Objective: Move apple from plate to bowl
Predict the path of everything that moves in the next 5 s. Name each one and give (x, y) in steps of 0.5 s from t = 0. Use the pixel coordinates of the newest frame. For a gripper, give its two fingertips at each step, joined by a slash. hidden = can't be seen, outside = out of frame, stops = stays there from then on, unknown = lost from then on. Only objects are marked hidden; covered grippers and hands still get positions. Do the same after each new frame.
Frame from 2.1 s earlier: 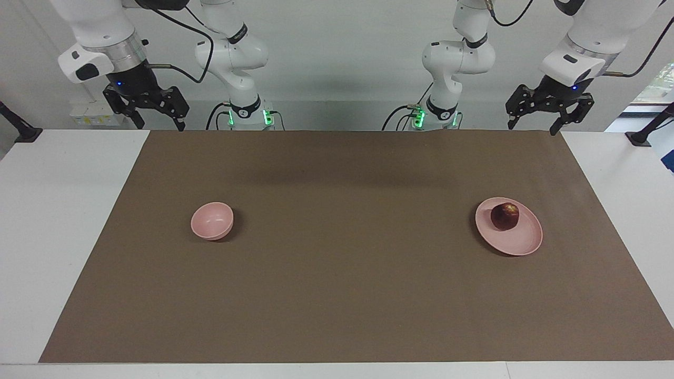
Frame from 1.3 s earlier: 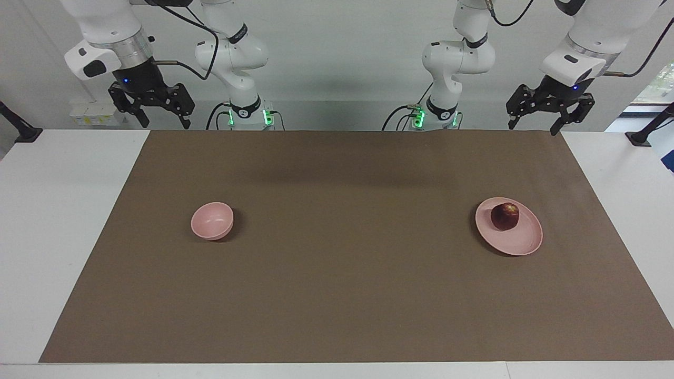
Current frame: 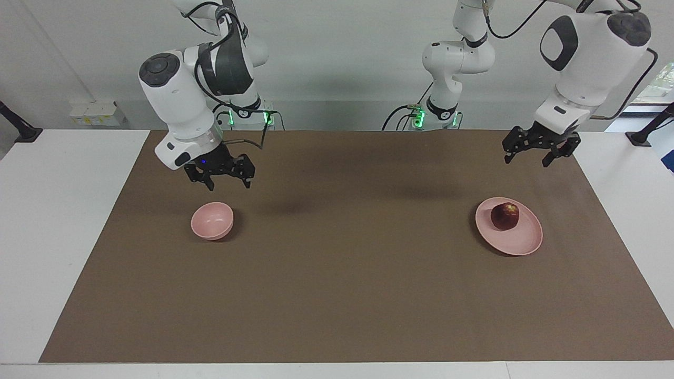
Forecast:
dark red apple: (504, 216) (504, 216) (504, 216) (504, 216) (506, 217) (496, 207) (445, 202) (390, 208) (361, 203) (355, 197) (347, 191)
robot's left gripper: (507, 176)/(540, 178) (505, 207)/(535, 207) (499, 217)/(528, 216) (496, 219)/(524, 218) (497, 220)/(517, 220) (492, 211)/(513, 211) (435, 201)/(455, 205) (375, 208)/(393, 213) (351, 201)/(369, 207) (340, 194)/(359, 202) (333, 189)/(352, 198)
robot's right gripper: (230, 191)/(262, 189) (269, 206)/(298, 207) (284, 214)/(312, 215) (303, 212)/(330, 214) (310, 212)/(335, 215) (325, 208)/(346, 212) (337, 186)/(349, 199) (351, 181)/(357, 202) (344, 185)/(350, 206) stops

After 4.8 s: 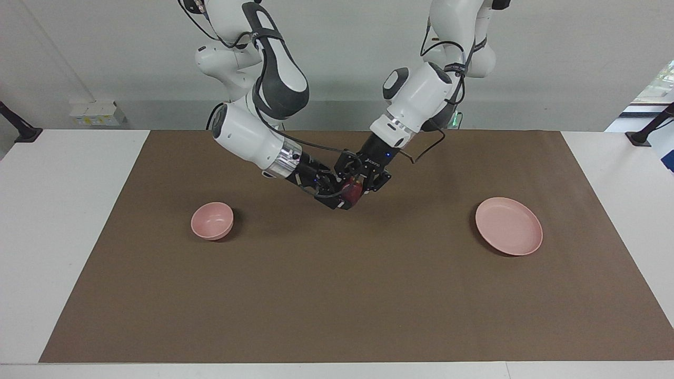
dark red apple: (350, 192) (344, 190) (338, 190) (305, 193) (268, 197) (201, 206) (206, 215) (210, 220) (213, 220) stops
robot's left gripper: (335, 191)/(354, 199) (333, 188)/(351, 197) (335, 181)/(361, 195) (358, 184)/(384, 193) (406, 196)/(437, 200) (436, 199)/(470, 201) (460, 188)/(496, 191) (477, 159)/(515, 161) (497, 136)/(537, 140) (502, 135)/(541, 139) (506, 136)/(545, 139)
robot's right gripper: (342, 186)/(349, 206) (343, 187)/(349, 203) (330, 188)/(336, 203) (298, 191)/(307, 204) (231, 200)/(251, 205) (192, 208)/(214, 212) (196, 218)/(217, 222) (200, 222)/(221, 226) (196, 221)/(223, 226) (180, 210)/(210, 214) (160, 160)/(194, 164)

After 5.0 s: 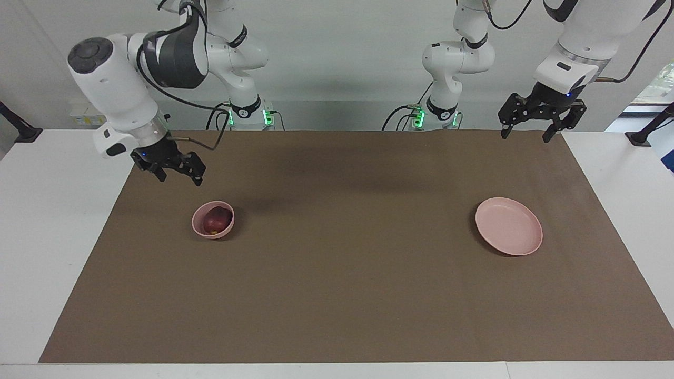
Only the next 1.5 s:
robot's right gripper: (160, 162)/(195, 166) (148, 125)/(184, 128) (147, 125)/(184, 128) (143, 121)/(181, 121)

